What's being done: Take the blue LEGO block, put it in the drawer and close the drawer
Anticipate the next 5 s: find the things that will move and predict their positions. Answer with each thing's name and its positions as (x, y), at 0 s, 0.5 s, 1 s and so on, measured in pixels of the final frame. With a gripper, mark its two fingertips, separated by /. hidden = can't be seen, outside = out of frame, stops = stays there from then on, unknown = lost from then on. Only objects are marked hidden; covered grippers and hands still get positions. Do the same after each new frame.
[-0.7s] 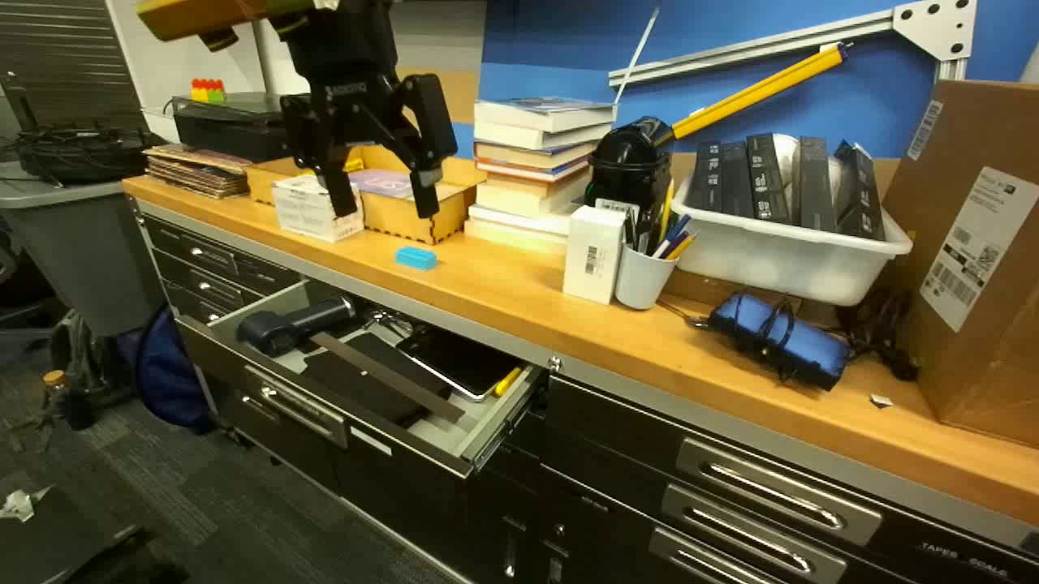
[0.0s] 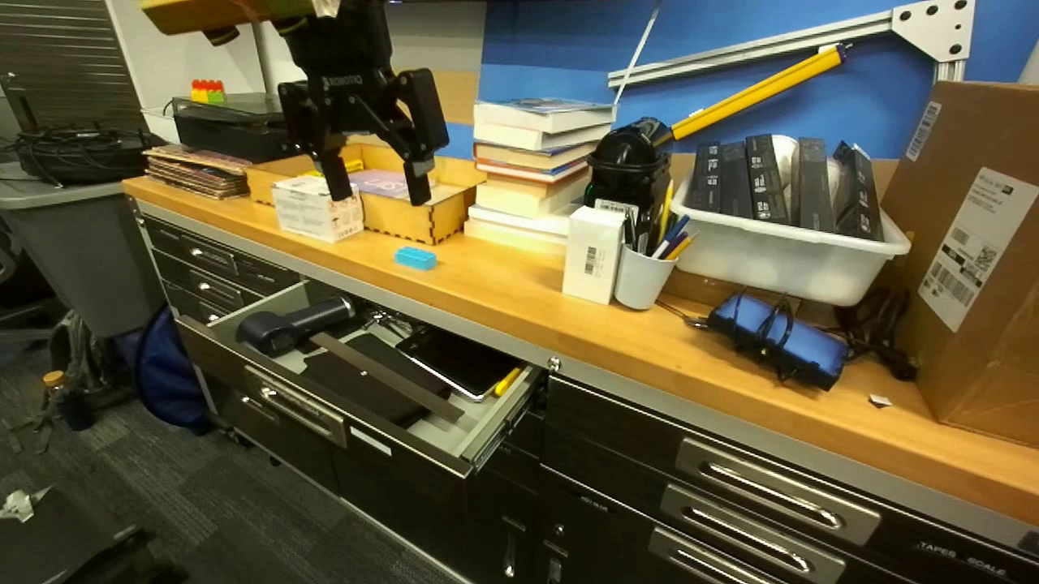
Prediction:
blue LEGO block: (416, 258) (416, 258) (416, 258) (416, 258) (416, 257) (404, 276) (380, 317) (355, 359) (344, 378) stops
gripper: (423, 204)/(349, 202) (370, 194)/(309, 186) (395, 220)/(345, 216) (433, 242)/(390, 239) (443, 263)/(402, 258) (431, 261)/(400, 256) (403, 313)/(370, 304) (371, 367)/(338, 355) (365, 365)/(321, 350) (329, 406)/(282, 385) (319, 425)/(272, 409)

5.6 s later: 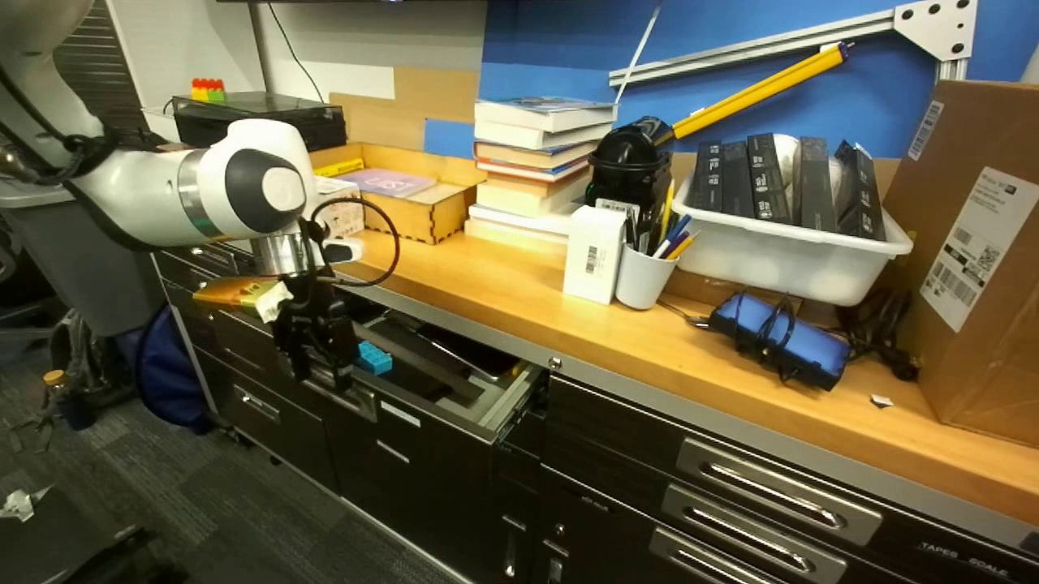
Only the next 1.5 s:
black drawer with metal handle: (385, 368) (399, 360) (411, 354) (411, 354)
gripper: (344, 389)/(305, 380) (380, 343)/(348, 335) (390, 327)/(362, 318) (388, 279)/(358, 273)

